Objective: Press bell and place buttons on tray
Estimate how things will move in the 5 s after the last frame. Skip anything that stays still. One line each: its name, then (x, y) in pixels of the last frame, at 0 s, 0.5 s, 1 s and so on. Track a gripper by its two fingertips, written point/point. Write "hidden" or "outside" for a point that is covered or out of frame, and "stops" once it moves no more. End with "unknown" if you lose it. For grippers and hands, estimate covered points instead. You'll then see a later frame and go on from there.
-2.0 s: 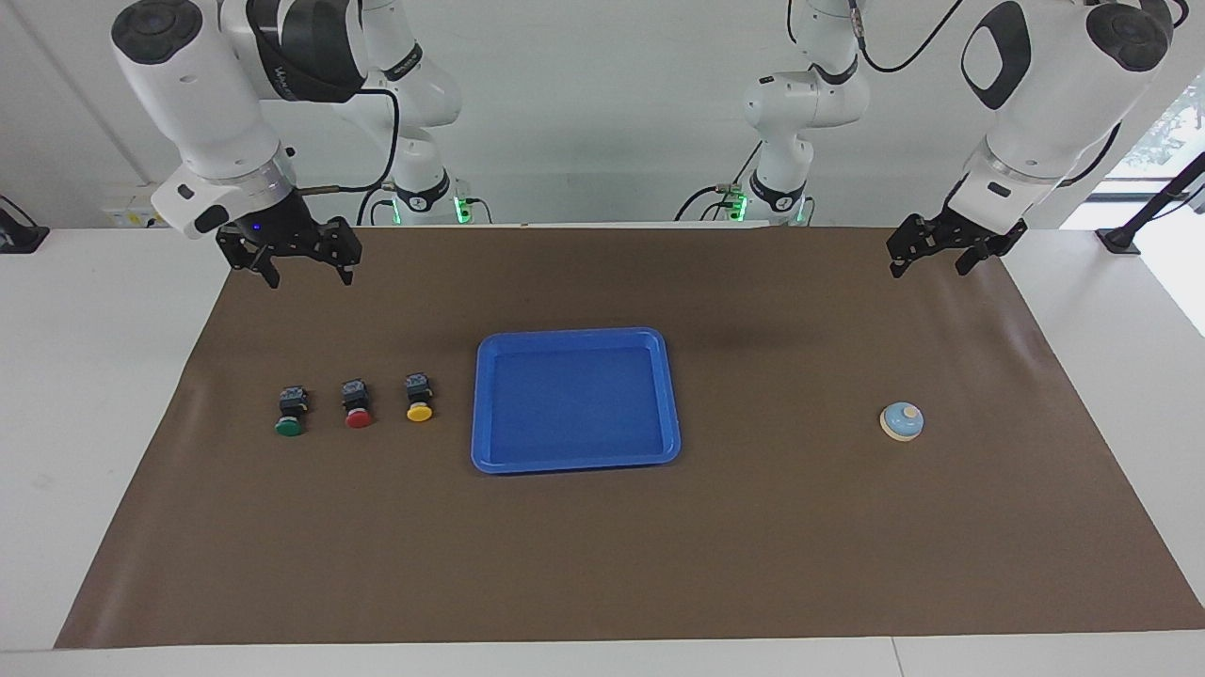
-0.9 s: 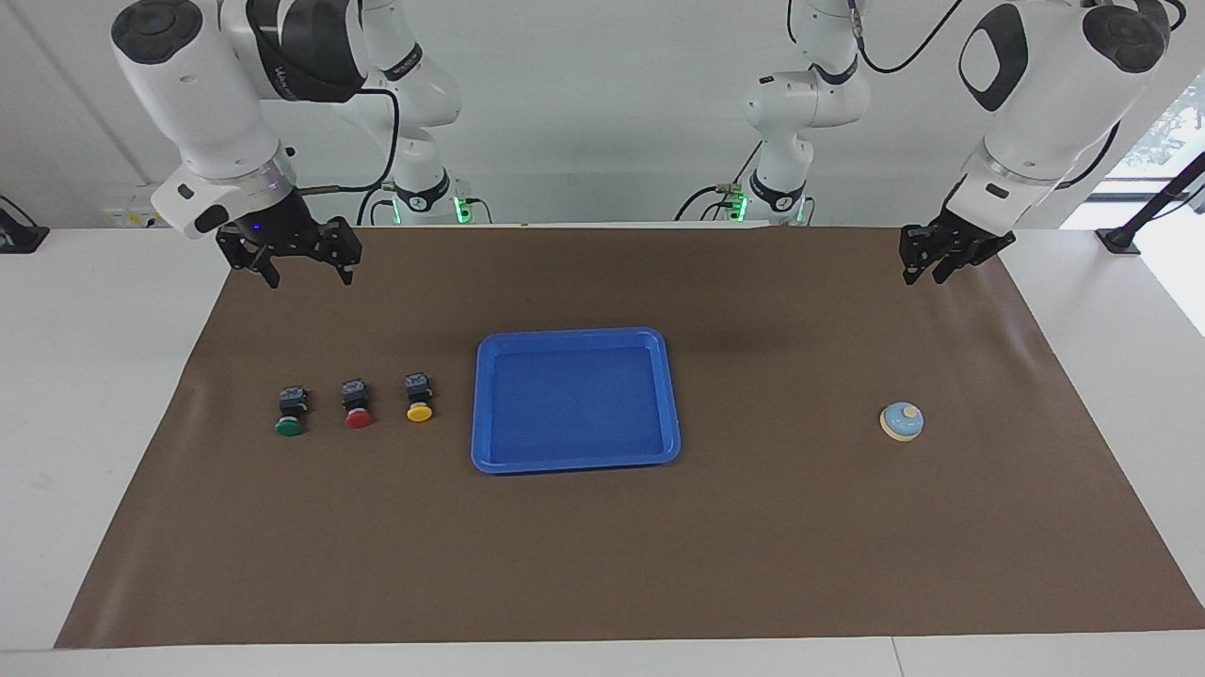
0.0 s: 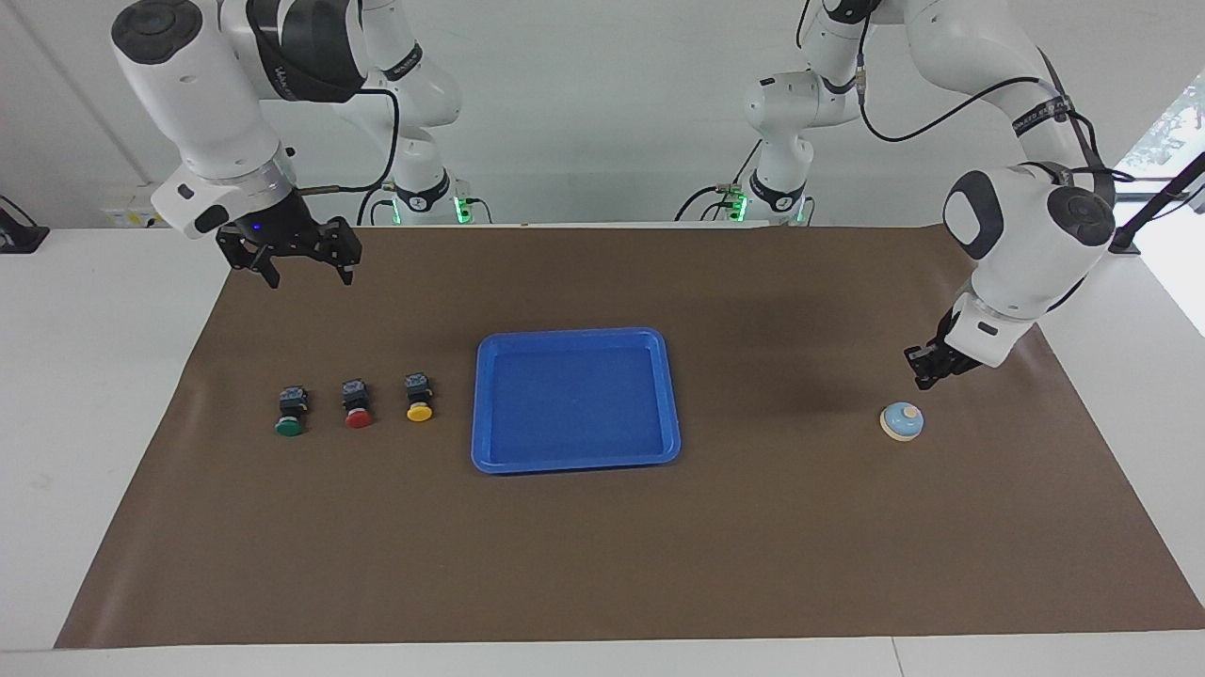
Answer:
robot's left gripper: (930, 382)/(930, 382) (924, 406)/(925, 406) (919, 412)/(921, 412) (923, 326)/(971, 319) (904, 251)/(965, 247) stops
robot's right gripper: (277, 281)/(345, 279) (277, 281)/(345, 279) (277, 281)/(345, 279) (277, 281)/(345, 279) (277, 281)/(345, 279) (277, 281)/(345, 279) (277, 281)/(345, 279) (277, 281)/(345, 279) (277, 281)/(345, 279) (283, 282)/(351, 279) (321, 327)/(387, 321)

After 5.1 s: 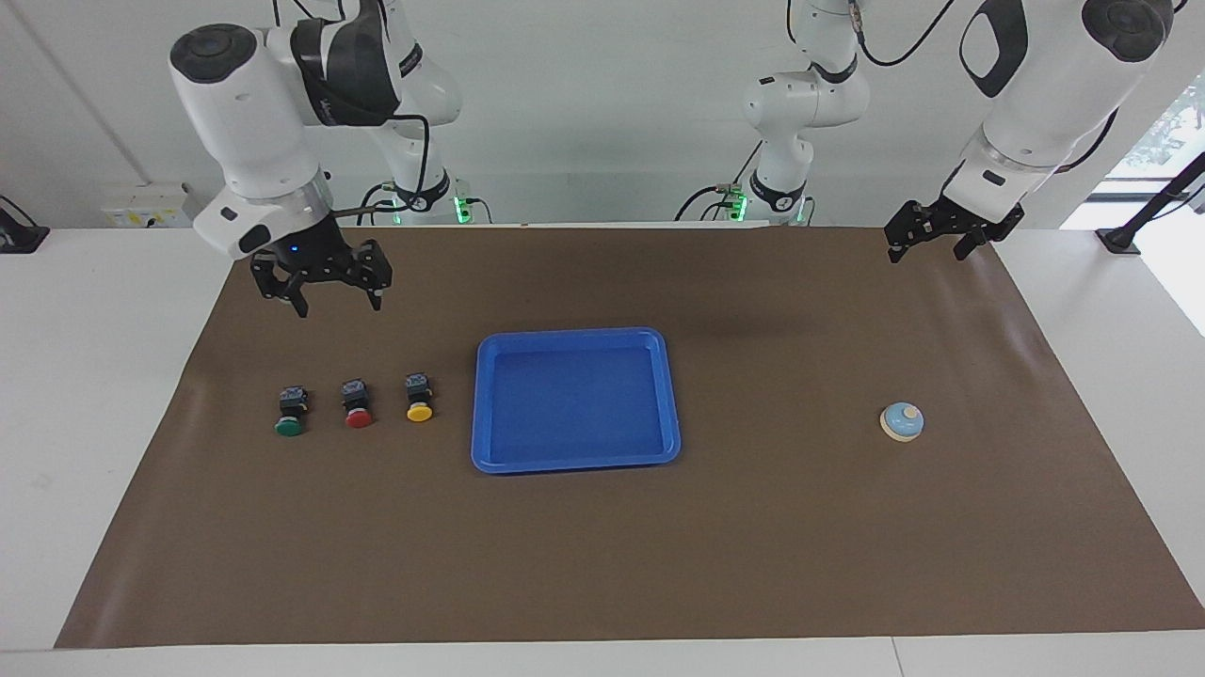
yellow push button: (418, 397) (418, 397) (418, 397) (417, 397) (433, 395) (481, 383) (519, 393) (529, 402) stops
robot's right gripper: (330, 343)/(395, 338) (365, 393)/(421, 386) (381, 391)/(434, 383) (390, 398)/(435, 388) (405, 398)/(427, 393) (459, 383)/(483, 379) (511, 390)/(533, 388) (511, 398)/(543, 395) (460, 394)/(515, 389) (352, 416)/(408, 401) (336, 414)/(389, 396)

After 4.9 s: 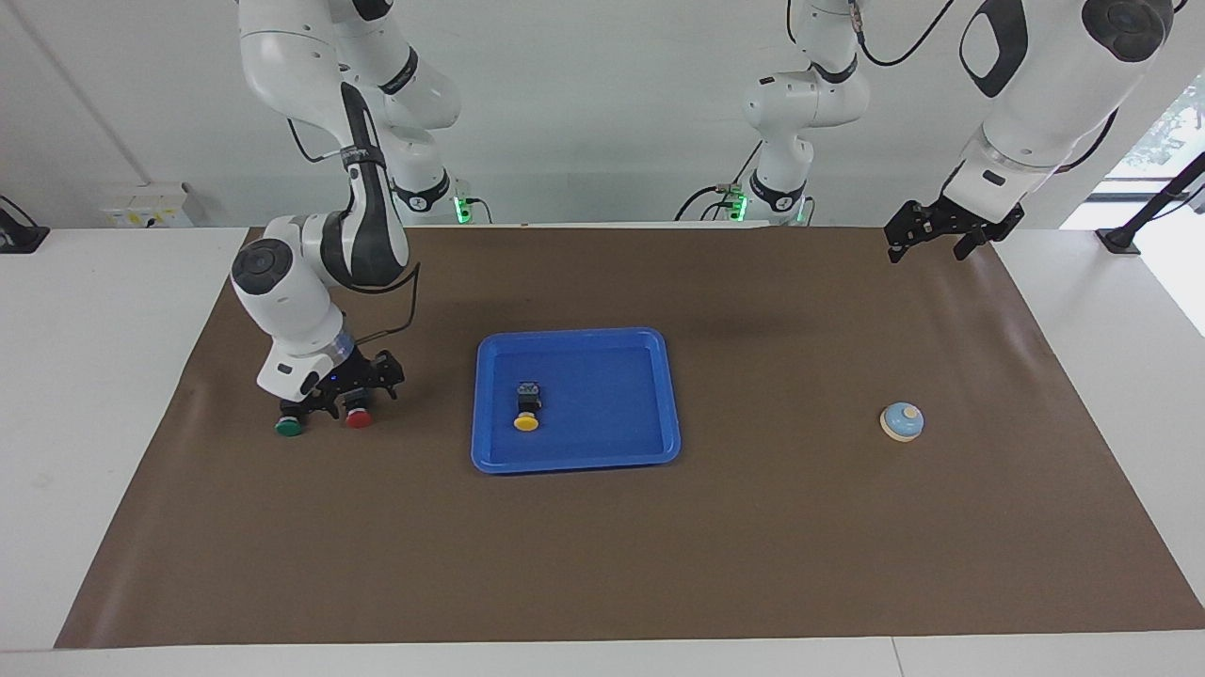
red push button: (356, 402) (356, 402) (356, 402) (361, 402) (427, 390) (549, 380) (612, 392) (623, 403) stops
robot's right gripper: (337, 414)/(390, 397) (341, 406)/(393, 389) (339, 400)/(381, 388) (350, 399)/(373, 392) (409, 386)/(433, 380) (543, 368)/(567, 364) (612, 390)/(635, 388) (612, 399)/(635, 397) (609, 399)/(634, 396) (570, 393)/(615, 389) (416, 402)/(476, 395)

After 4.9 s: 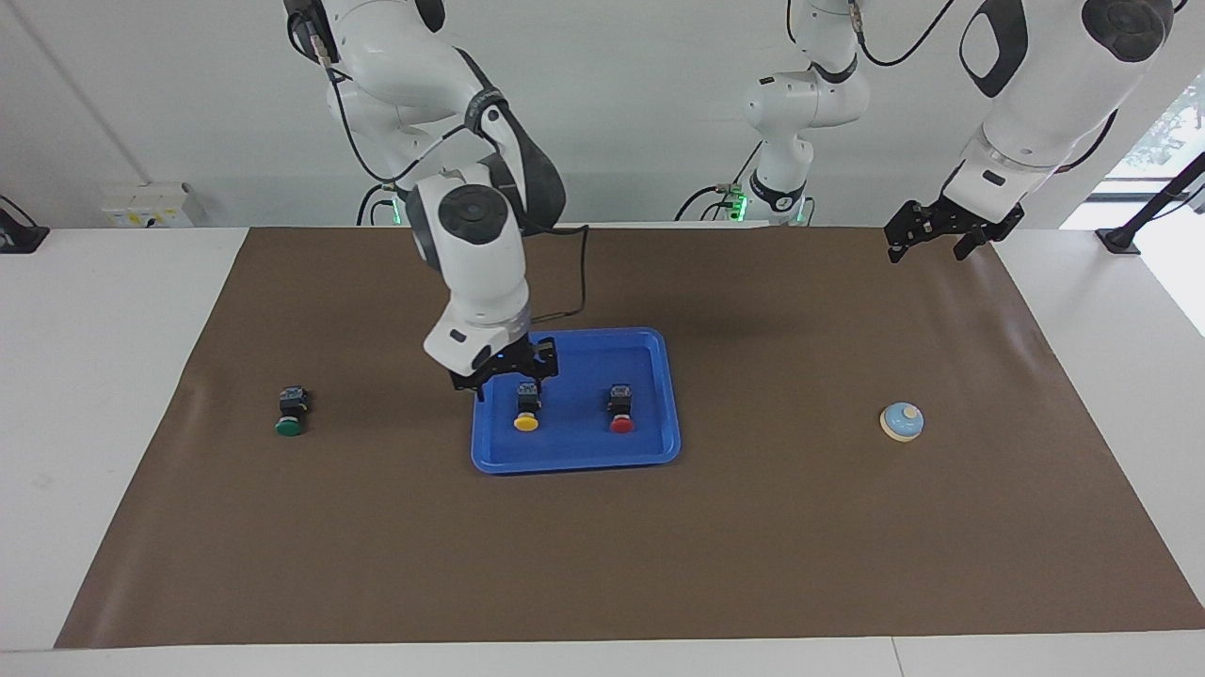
green push button: (292, 410) (292, 410) (292, 410) (292, 410) (292, 410) (296, 412) (380, 405) (490, 388) (551, 402) (573, 410) (572, 412)
robot's right gripper: (434, 400)/(493, 393) (308, 412)/(368, 406) (272, 414)/(329, 403) (268, 403)/(321, 394) (264, 406)/(313, 397) (284, 408)/(307, 403) (359, 400)/(384, 395) (488, 380)/(513, 378) (570, 394)/(593, 393) (560, 405)/(582, 404) (541, 394)/(593, 392)

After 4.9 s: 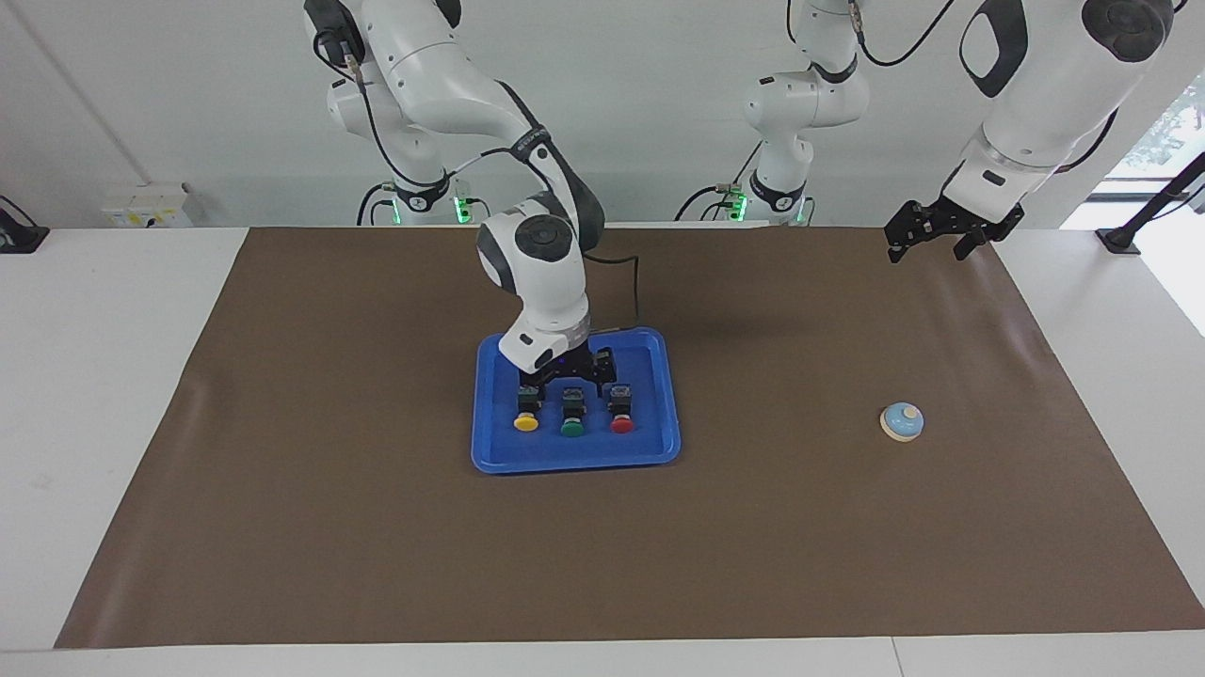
robot's right gripper: (545, 397)/(596, 394) (438, 347)/(497, 348) (308, 278)/(376, 277) (266, 263)/(335, 259) (256, 259)/(327, 254) (263, 259)/(333, 253) stops

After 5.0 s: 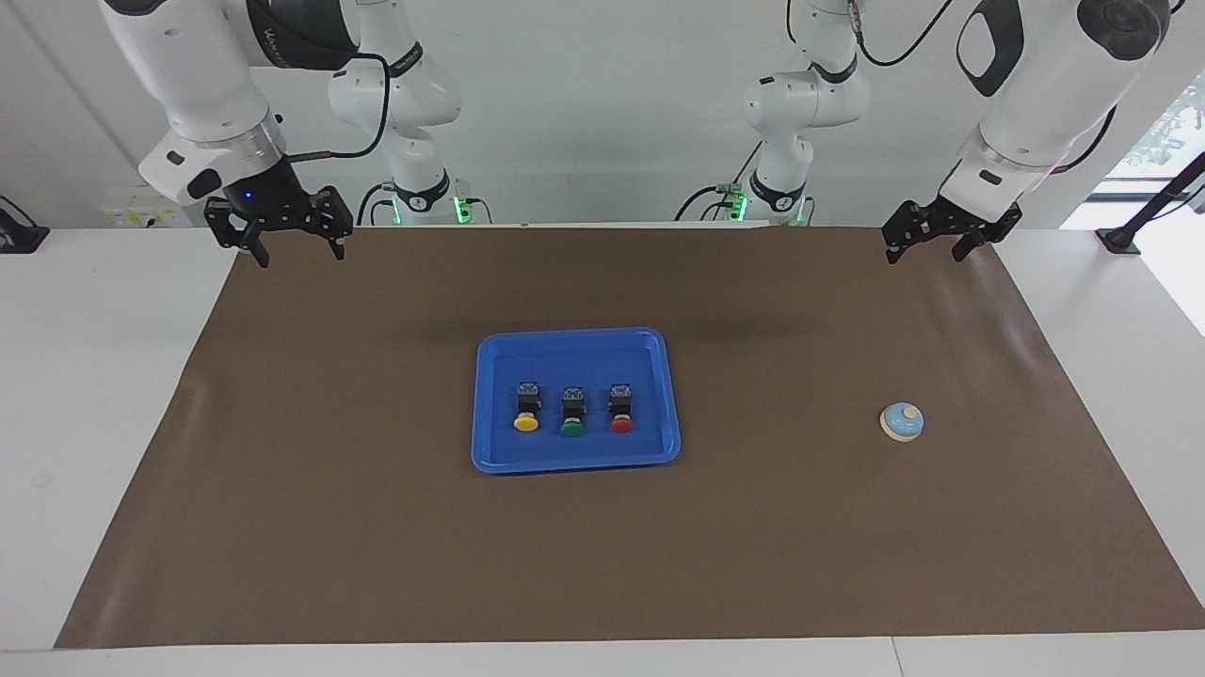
robot's left gripper: (898, 256)/(959, 252) (908, 271)/(956, 268) (930, 331)/(931, 331) (920, 396)/(920, 395) (928, 400)/(928, 400) (919, 400)/(920, 400) (917, 403)/(917, 403) (916, 402)/(916, 402) (911, 376)/(934, 373) (903, 297)/(960, 291) (896, 255)/(959, 252)

